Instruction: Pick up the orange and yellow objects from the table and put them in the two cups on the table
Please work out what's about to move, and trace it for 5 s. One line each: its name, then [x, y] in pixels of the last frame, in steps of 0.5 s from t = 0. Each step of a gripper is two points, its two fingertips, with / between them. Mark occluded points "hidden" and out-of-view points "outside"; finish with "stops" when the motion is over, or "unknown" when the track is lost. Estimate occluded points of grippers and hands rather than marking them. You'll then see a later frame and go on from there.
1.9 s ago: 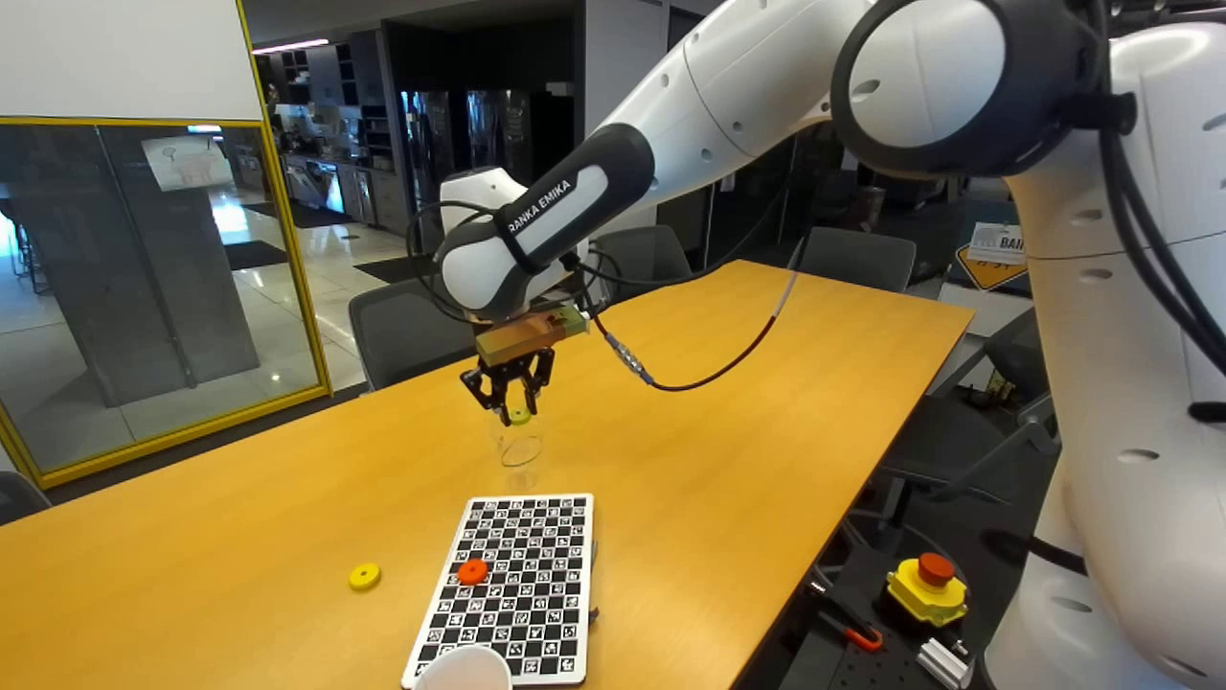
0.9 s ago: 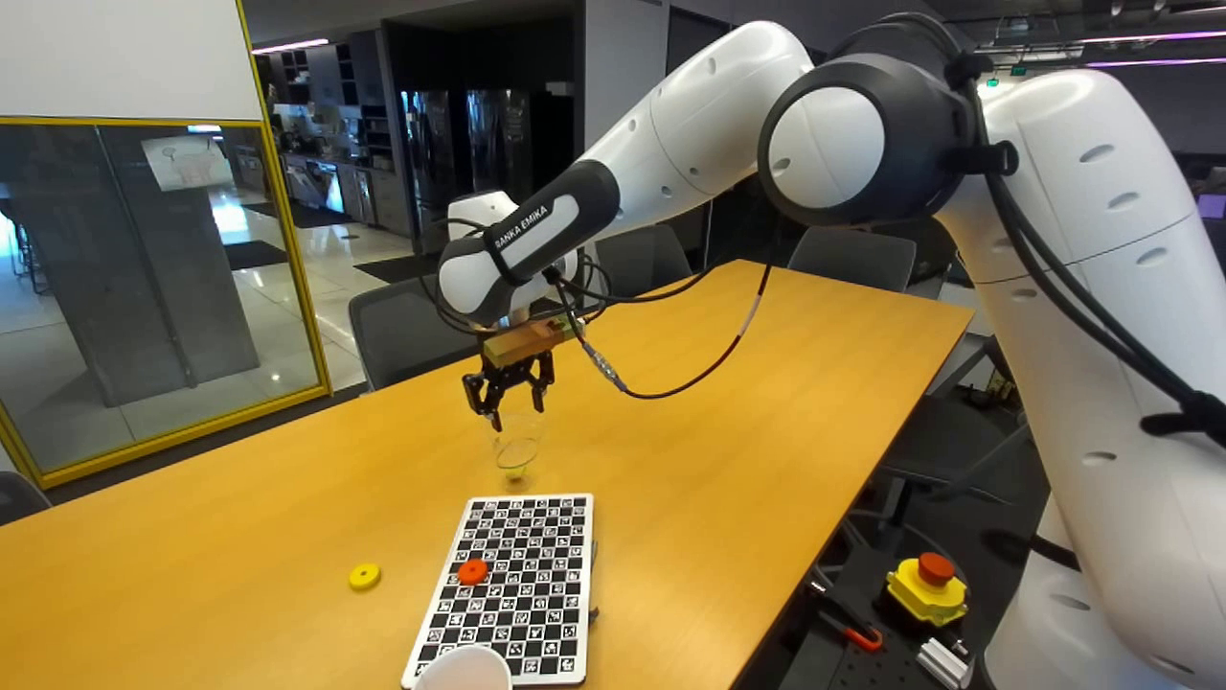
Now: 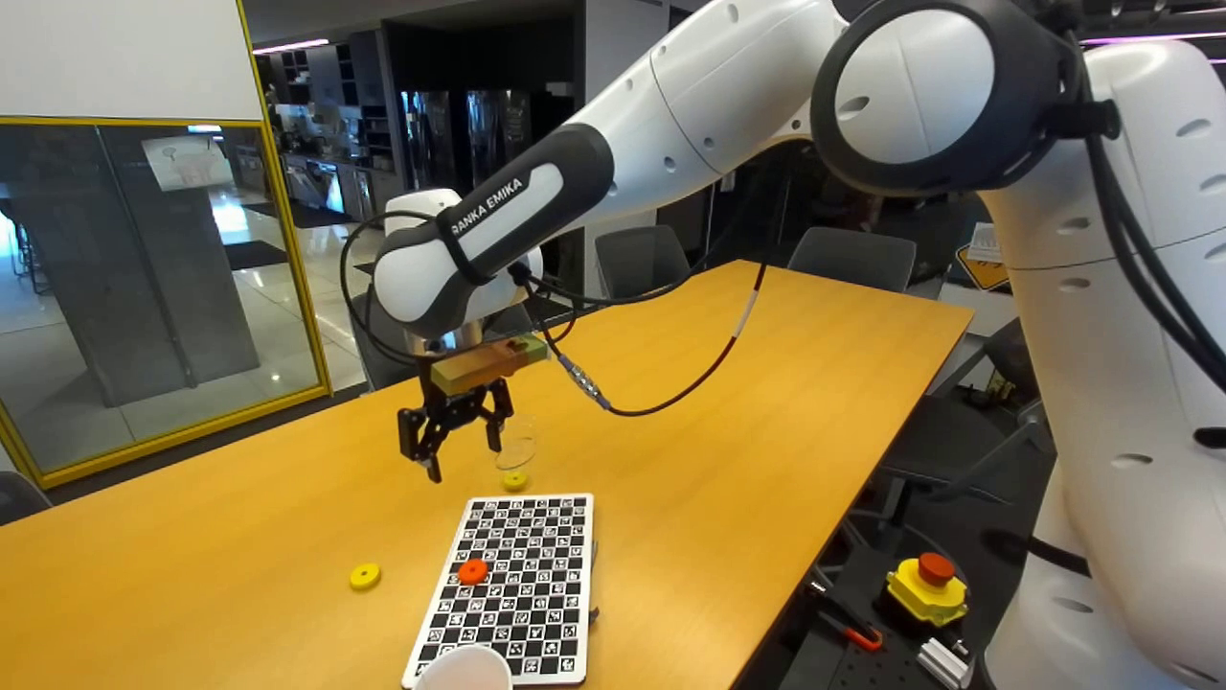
orange disc: [473, 571] [473, 571] [473, 571] [473, 571] [473, 571] [473, 571] [477, 569] [472, 568] [462, 577] [448, 608] [439, 673]
gripper: [495, 448]/[441, 477] [491, 521]/[428, 553] [501, 552]/[437, 580] [509, 557]/[445, 583] [509, 559]/[445, 583] [509, 558]/[446, 580] [499, 563]/[466, 575] [492, 567]/[463, 577] [482, 559]/[449, 575] [466, 592]/[427, 620] [457, 654]/outside

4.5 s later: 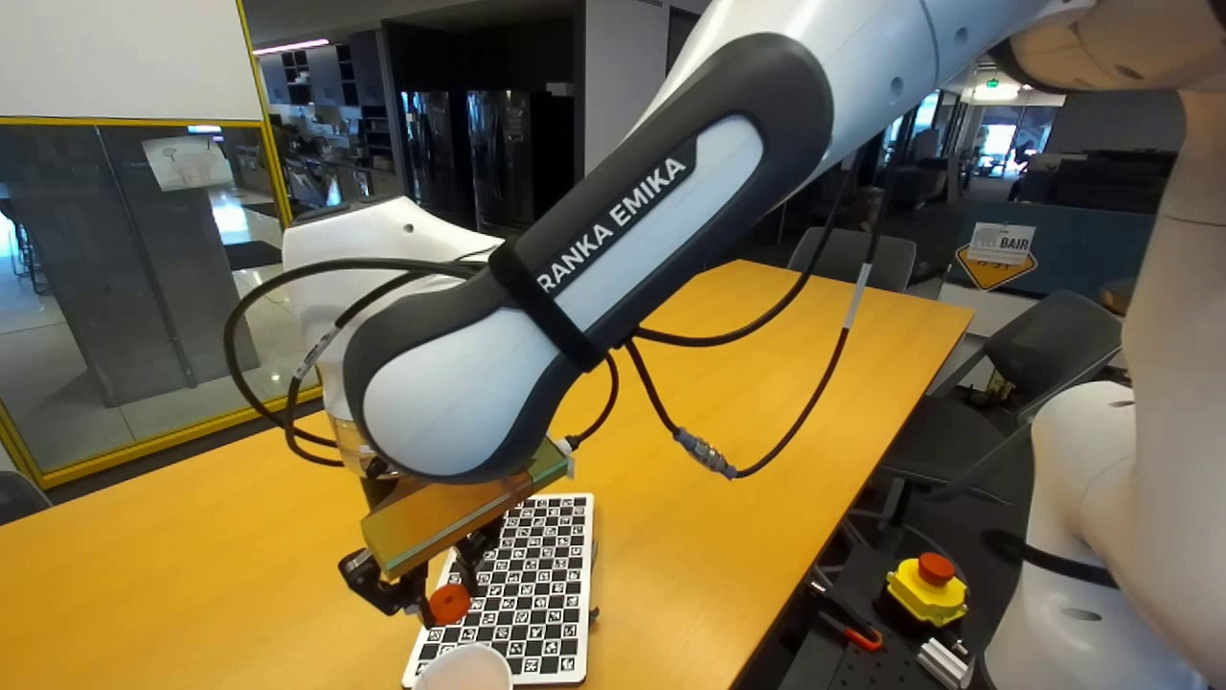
orange disc: [448, 604] [439, 668] [464, 669] [469, 677] hidden hidden hidden hidden hidden hidden hidden
gripper: [468, 588]/[430, 614] [456, 652]/[415, 688] [481, 652]/[444, 686] [485, 663]/outside [492, 661]/outside [495, 625]/outside [473, 513]/[405, 564] [440, 505]/[376, 549] [403, 537]/[337, 582] [389, 552]/[322, 595] [396, 551]/[332, 590]

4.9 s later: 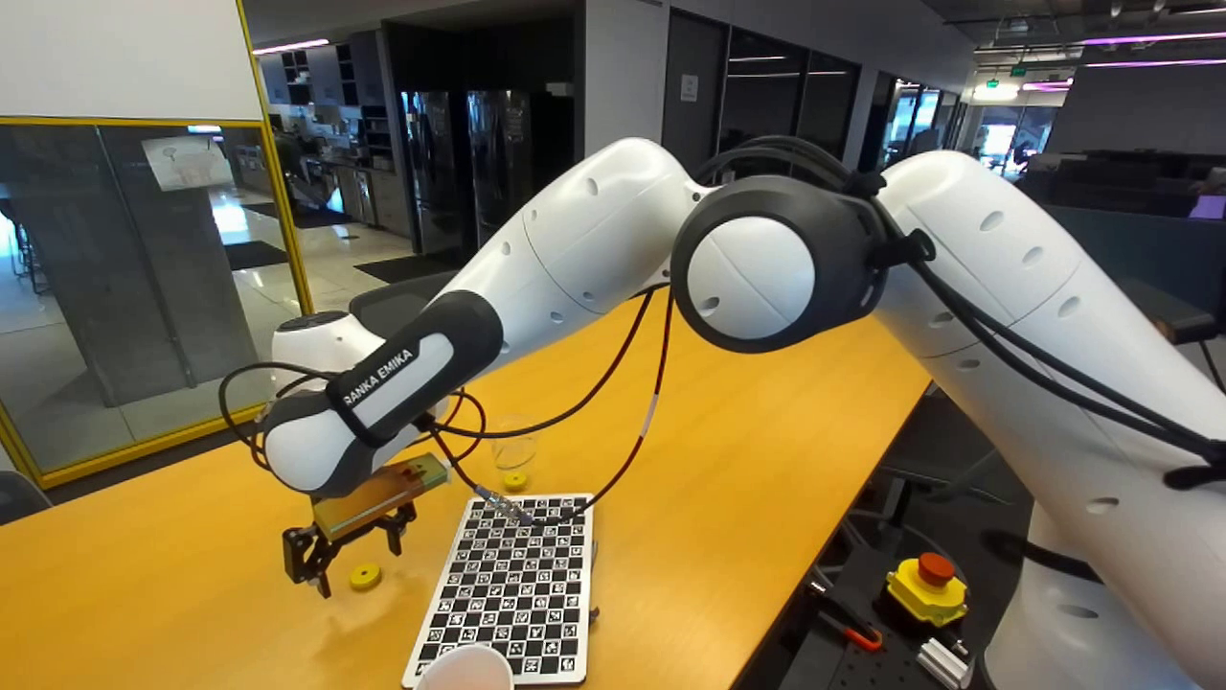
yellow disc: [364, 577] [364, 577] [364, 577] [367, 574] [376, 563] [409, 487] [450, 435] [489, 426] [516, 426] stops
gripper: [394, 551]/[330, 590] [402, 554]/[340, 592] [399, 551]/[337, 588] [385, 562]/[352, 582] [388, 557]/[360, 573] [419, 482]/[394, 494] [464, 428]/[440, 438] [501, 418]/[478, 428] [530, 421]/[507, 430] stops

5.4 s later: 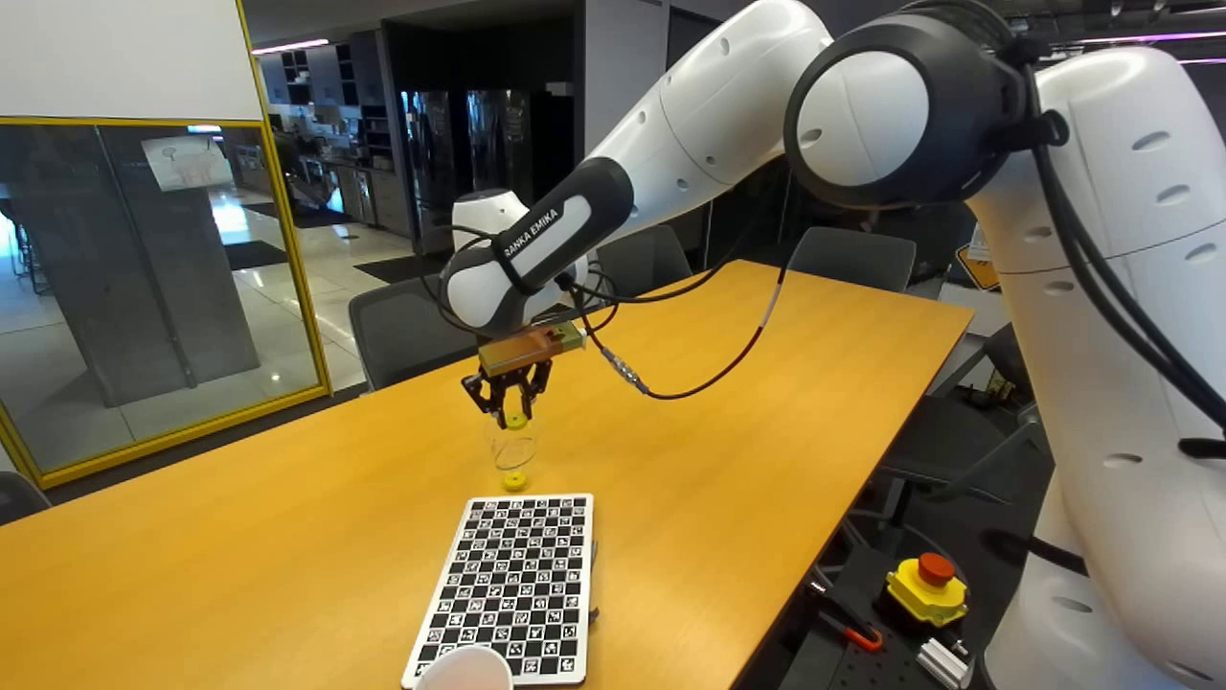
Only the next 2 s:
yellow disc: [515, 420] [513, 473] stops
gripper: [528, 416]/[505, 425] [536, 407]/[494, 424] [541, 398]/[492, 419] [588, 405]/[546, 435] [666, 413]/[630, 448]

